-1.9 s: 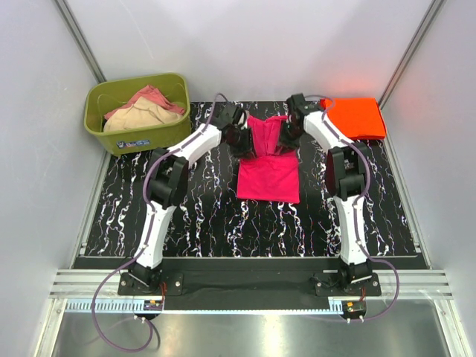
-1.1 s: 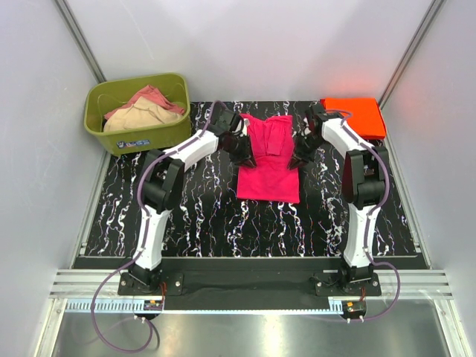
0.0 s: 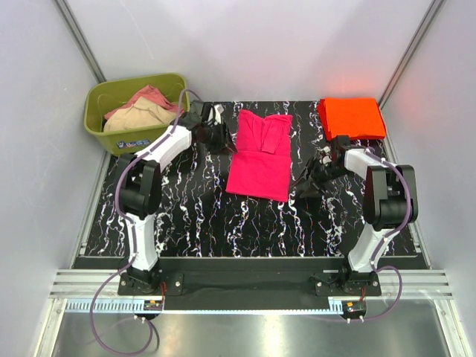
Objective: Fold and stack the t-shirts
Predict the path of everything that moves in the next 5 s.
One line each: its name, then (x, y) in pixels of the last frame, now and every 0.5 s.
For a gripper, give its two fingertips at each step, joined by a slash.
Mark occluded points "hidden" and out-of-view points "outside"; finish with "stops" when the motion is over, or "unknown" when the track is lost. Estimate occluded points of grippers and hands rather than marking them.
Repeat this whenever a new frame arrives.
bright pink t-shirt: (261, 156) (261, 156) (261, 156) (261, 156) (261, 156) (261, 164) (262, 185) (262, 200) (261, 195) (259, 189) (259, 179)
robot's left gripper: (229, 154)/(236, 152) (221, 194)/(233, 187) (229, 199)/(235, 187) (230, 196)/(232, 185) (231, 193)/(232, 189) (235, 195)/(235, 195) (239, 221)/(239, 221) (238, 246)/(238, 246) (239, 236)/(239, 236) (235, 175)/(235, 175) (239, 149)/(239, 149)
robot's right gripper: (292, 187)/(300, 195) (286, 197)/(293, 208) (280, 193)/(284, 205) (283, 192)/(285, 201) (284, 196)/(285, 200) (287, 202)/(287, 202) (293, 219)/(293, 219) (298, 239)/(298, 239) (299, 236)/(299, 236) (289, 186)/(289, 186) (292, 163)/(292, 163)

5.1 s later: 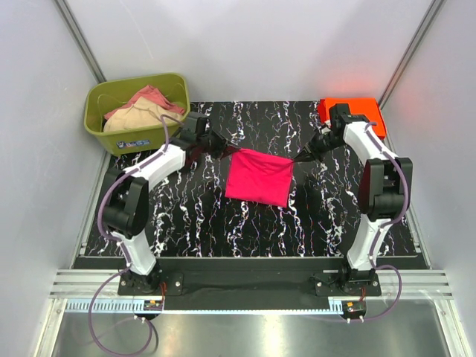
robot's left gripper: (239, 148)/(239, 148) (237, 145)/(238, 143) (228, 146)/(236, 140) (248, 157)/(254, 154) (238, 157)/(244, 154) (246, 157)/(256, 153) (261, 210)/(272, 195) (271, 203)/(274, 187) (273, 194)/(273, 190) (270, 192)/(270, 191) (271, 188)/(271, 187)
robot's right gripper: (292, 161)/(292, 161) (291, 152)/(293, 155) (301, 141)/(311, 151) (279, 157)/(280, 157) (294, 161)/(295, 163) (297, 157)/(304, 166) (299, 165)/(312, 178) (301, 165)/(315, 178) (299, 159)/(315, 172) (287, 158)/(300, 171) (278, 178)/(289, 193)

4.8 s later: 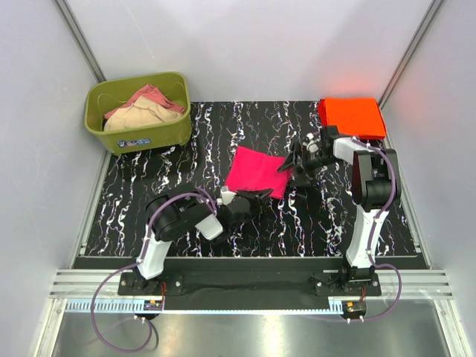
bright pink t-shirt: (258, 172) (260, 172) (260, 172) (260, 173) (260, 175) (272, 178) (311, 161) (338, 138) (330, 105) (330, 113) (340, 114)
robot's left gripper: (271, 190)/(271, 189) (271, 188)/(271, 186) (271, 188)/(270, 187) (270, 188)/(270, 187) (272, 194)/(271, 192) (269, 217)/(269, 211) (256, 197)/(262, 198) (230, 216)/(237, 219) stops
robot's right gripper: (279, 172)/(291, 185) (272, 178)/(281, 193) (271, 173)/(276, 186) (278, 173)/(281, 182) (280, 178)/(280, 178) (291, 175)/(291, 175) (322, 154)/(322, 154) (345, 121)/(345, 121) (342, 96)/(342, 96) (333, 106)/(333, 106) (354, 100)/(354, 100)

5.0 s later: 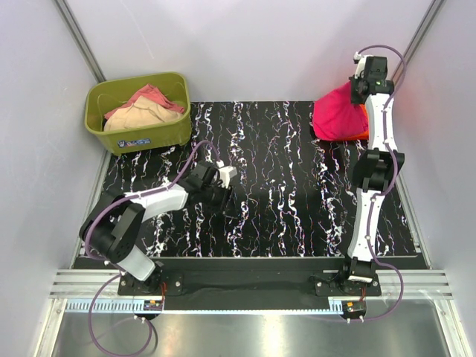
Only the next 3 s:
bright pink t-shirt: (339, 114) (345, 112) (352, 110) (356, 112) stops
robot's left gripper: (232, 214)/(238, 216) (234, 213)/(239, 214) (239, 210)/(244, 211) (238, 212)/(243, 212) (236, 200)/(243, 201) (209, 219)/(220, 221) (212, 231)/(217, 224)
robot's right gripper: (354, 101)/(354, 101) (364, 98)/(364, 98) (374, 98)/(374, 98) (373, 96)/(393, 95) (355, 71)/(379, 75) (284, 146)/(302, 158) (283, 212)/(295, 230)

